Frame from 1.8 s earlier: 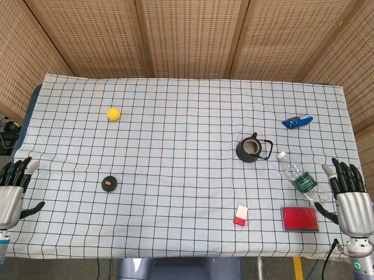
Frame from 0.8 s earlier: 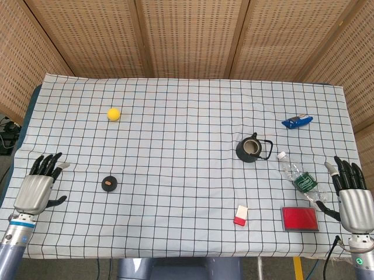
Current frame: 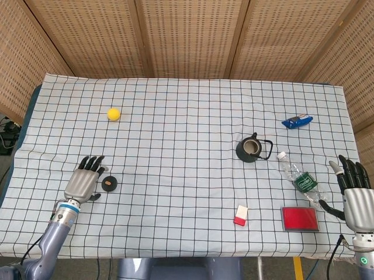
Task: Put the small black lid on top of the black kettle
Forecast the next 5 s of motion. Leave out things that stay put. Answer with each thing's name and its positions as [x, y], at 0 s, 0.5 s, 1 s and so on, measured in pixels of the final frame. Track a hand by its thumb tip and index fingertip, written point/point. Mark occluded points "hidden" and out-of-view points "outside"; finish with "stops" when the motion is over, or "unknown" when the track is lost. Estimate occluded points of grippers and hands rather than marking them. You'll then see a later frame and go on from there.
small black lid: [109, 184] [109, 184] [109, 184] [111, 180] [136, 165] [167, 150] [188, 155] [194, 160] stops
left robot hand: [100, 195]/[107, 170] [106, 193]/[111, 172] [108, 193]/[114, 174] [110, 188]/[117, 171] [136, 172]/[143, 156] [167, 156]/[175, 141] [180, 160]/[191, 136] [169, 164]/[181, 131] [121, 168]/[127, 130] [76, 183]/[71, 143] [68, 187]/[61, 146]
right robot hand: [320, 201]/[330, 162] [320, 201]/[331, 162] [320, 201]/[330, 162] [321, 200]/[331, 161] [328, 197]/[342, 158] [336, 194]/[355, 155] [339, 194]/[359, 155] [338, 194]/[357, 156] [332, 196]/[348, 157] [320, 190]/[331, 152] [261, 178]/[261, 145]

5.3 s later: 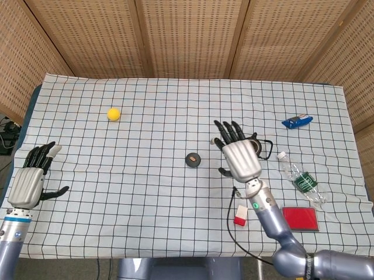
small black lid: [193, 160] [193, 160] [193, 160] [193, 160] [193, 160] [193, 160] [194, 160] [194, 160] [196, 156] [212, 144] [241, 140]
right robot hand: [219, 169]/[212, 142] [188, 171]/[179, 147] [192, 168]/[184, 146] [194, 167]/[187, 147] [195, 167]/[188, 147] [196, 167]/[189, 148] [195, 167]/[188, 149] [196, 167]/[189, 149] [197, 163]/[190, 145] [214, 152]/[207, 134] [243, 149]/[237, 128]

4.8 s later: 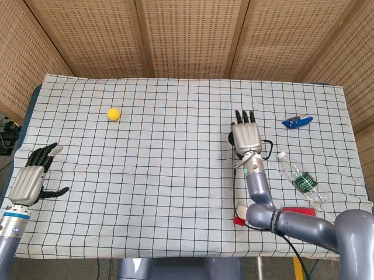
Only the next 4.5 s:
small black lid: [236, 138] [248, 143] [250, 145] stops
right robot hand: [238, 148]/[232, 127] [250, 152]/[245, 130] [251, 153]/[248, 131] [253, 154]/[249, 133] [252, 156]/[248, 131] [250, 161]/[246, 135] [249, 165]/[245, 141] [249, 167]/[245, 143] [249, 166]/[244, 142] [262, 177]/[261, 142]

